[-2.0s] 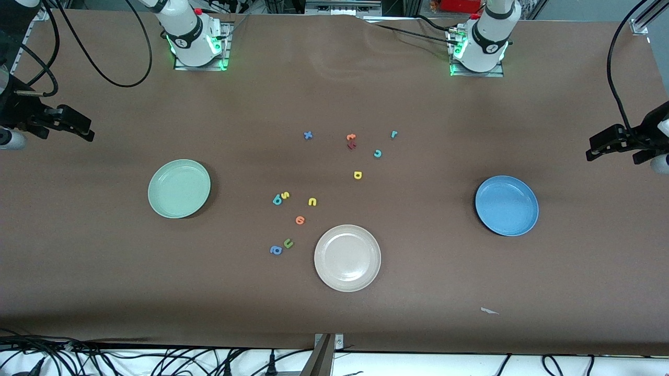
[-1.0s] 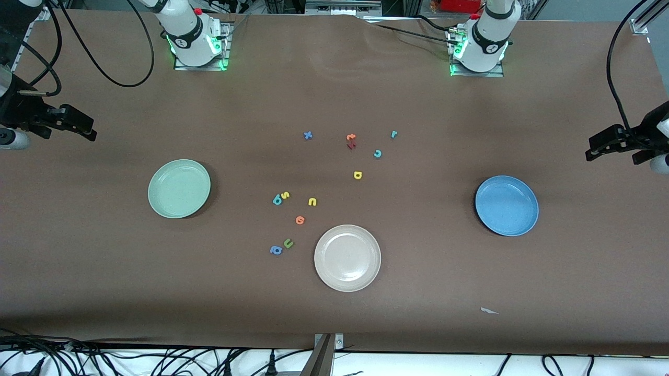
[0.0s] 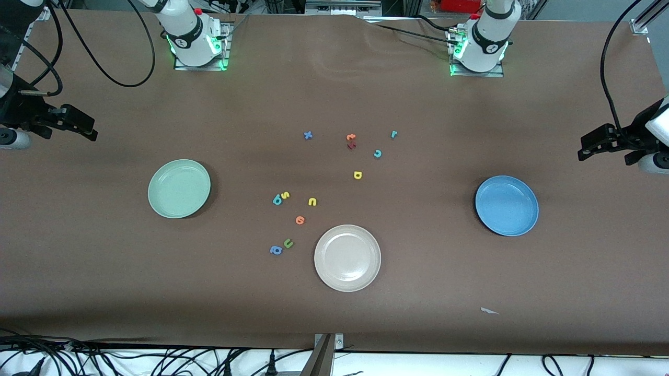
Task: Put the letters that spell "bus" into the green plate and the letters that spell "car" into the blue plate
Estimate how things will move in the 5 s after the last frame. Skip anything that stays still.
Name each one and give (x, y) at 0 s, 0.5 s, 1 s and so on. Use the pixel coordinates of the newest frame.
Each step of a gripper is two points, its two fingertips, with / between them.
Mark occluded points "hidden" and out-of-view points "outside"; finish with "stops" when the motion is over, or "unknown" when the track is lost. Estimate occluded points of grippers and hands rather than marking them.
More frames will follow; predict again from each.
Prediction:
robot's left gripper: (581, 156)/(624, 160) (581, 156)/(625, 160) (581, 156)/(625, 160) (580, 156)/(624, 160) (580, 156)/(623, 160) (580, 156)/(623, 160) (578, 156)/(621, 160) (578, 156)/(621, 160) (575, 157)/(618, 161) (488, 177)/(524, 181) (396, 169)/(428, 170)
robot's right gripper: (52, 135)/(94, 137) (52, 135)/(94, 137) (52, 135)/(94, 137) (53, 135)/(94, 137) (53, 135)/(94, 137) (53, 135)/(94, 137) (53, 135)/(94, 137) (54, 135)/(95, 137) (80, 141)/(120, 141) (137, 170)/(174, 168) (205, 194)/(236, 201)

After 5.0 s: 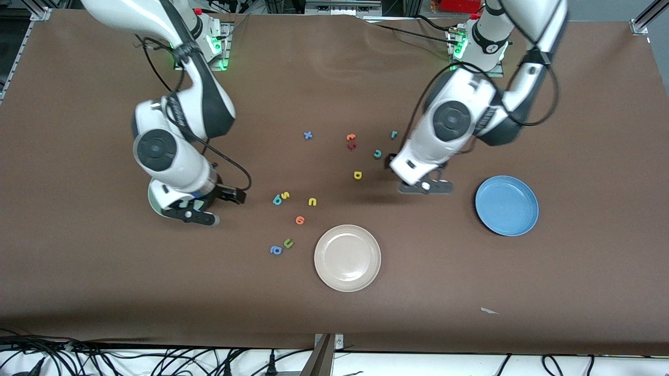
teal letter b: (277, 200) (277, 200) (277, 200) hidden hidden hidden hidden hidden hidden (182, 185) (182, 185)
robot's left gripper: (394, 169)/(425, 169) (348, 151)/(376, 149) (346, 163)/(372, 161) (346, 169)/(369, 166) (345, 174)/(362, 172) (351, 177)/(362, 177) (352, 178)/(359, 177) (387, 195)/(396, 194) (454, 217)/(463, 218) (508, 215)/(517, 216) (477, 210)/(503, 214)
robot's right gripper: (207, 195)/(237, 202) (247, 201)/(270, 215) (270, 197)/(284, 207) (269, 197)/(281, 206) (272, 199)/(278, 204) (246, 204)/(253, 207) (188, 195)/(196, 197) (172, 185)/(187, 188) (202, 187)/(228, 197) (261, 189)/(281, 202) (272, 193)/(285, 202)

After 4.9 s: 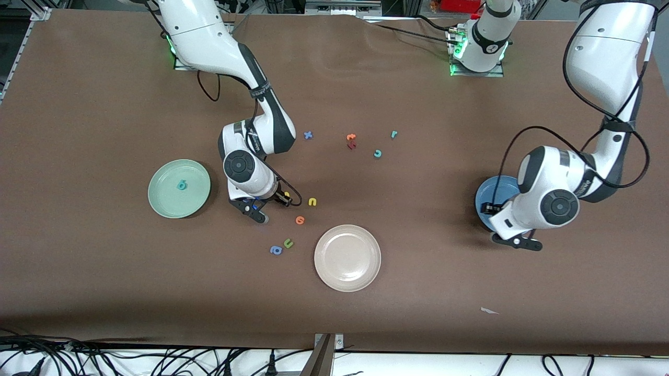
yellow letter s: (285, 195) hidden hidden hidden hidden (211, 188) (195, 180) hidden (191, 179) stops
robot's left gripper: (486, 211)/(510, 215) (415, 193)/(443, 196) (382, 159)/(409, 157) (369, 152)/(394, 148) (368, 155)/(385, 153) (371, 156)/(381, 154) (372, 156)/(379, 155) (410, 183)/(419, 182) (474, 206)/(483, 206) (494, 207)/(511, 208) (494, 211)/(525, 211)
robot's right gripper: (272, 193)/(284, 202) (275, 193)/(288, 201) (280, 195)/(286, 199) (281, 196)/(286, 199) (248, 196)/(254, 199) (192, 192)/(198, 193) (179, 183)/(195, 185) (214, 183)/(240, 192) (269, 196)/(294, 202) (299, 206)/(317, 209) (303, 205)/(318, 207)

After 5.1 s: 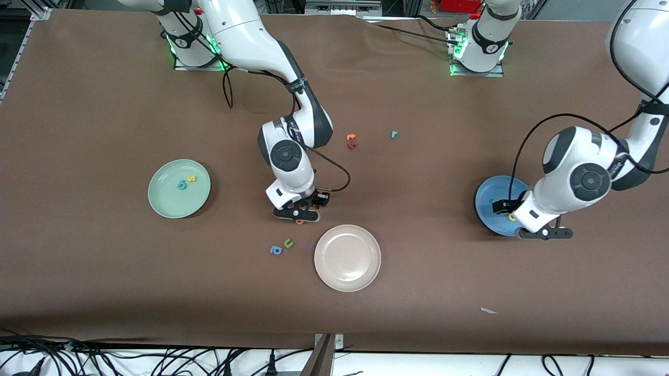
robot's left gripper: (499, 211)/(529, 211) (497, 207)/(527, 204) (467, 181)/(496, 176) (426, 155)/(454, 148) (400, 149)/(424, 141) (387, 149)/(410, 141) (381, 139)/(402, 132) (383, 136)/(398, 132) (385, 137)/(397, 133) stops
robot's right gripper: (303, 205)/(317, 206) (303, 204)/(316, 206) (305, 203)/(316, 204) (299, 205)/(306, 205) (234, 205)/(242, 205) (168, 197)/(176, 196) (157, 191)/(169, 191) (149, 190)/(179, 189) (142, 186)/(176, 184) (148, 181)/(182, 177) (100, 168)/(136, 164)

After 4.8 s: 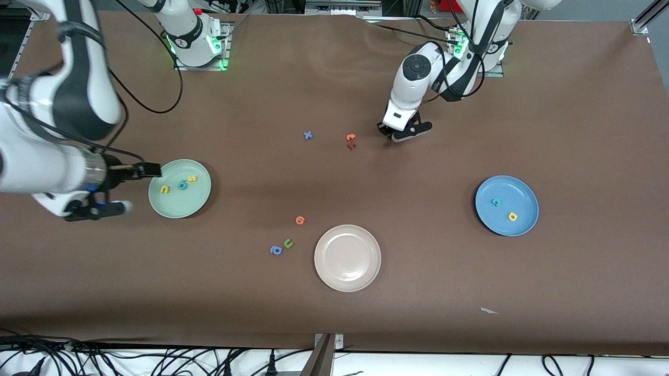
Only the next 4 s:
robot's left gripper: (389, 136)/(395, 134) (390, 136)/(395, 134) (393, 142)/(397, 140) (435, 167)/(441, 166) (508, 190)/(514, 190) (513, 211)/(538, 211) (526, 170)/(561, 172) (548, 156)/(587, 160) (547, 165)/(585, 168)
robot's right gripper: (124, 178)/(158, 173) (60, 139)/(100, 137) (47, 130)/(90, 128) (49, 135)/(92, 133) (51, 137)/(93, 134) (48, 137)/(91, 135) (44, 137)/(87, 136) stops

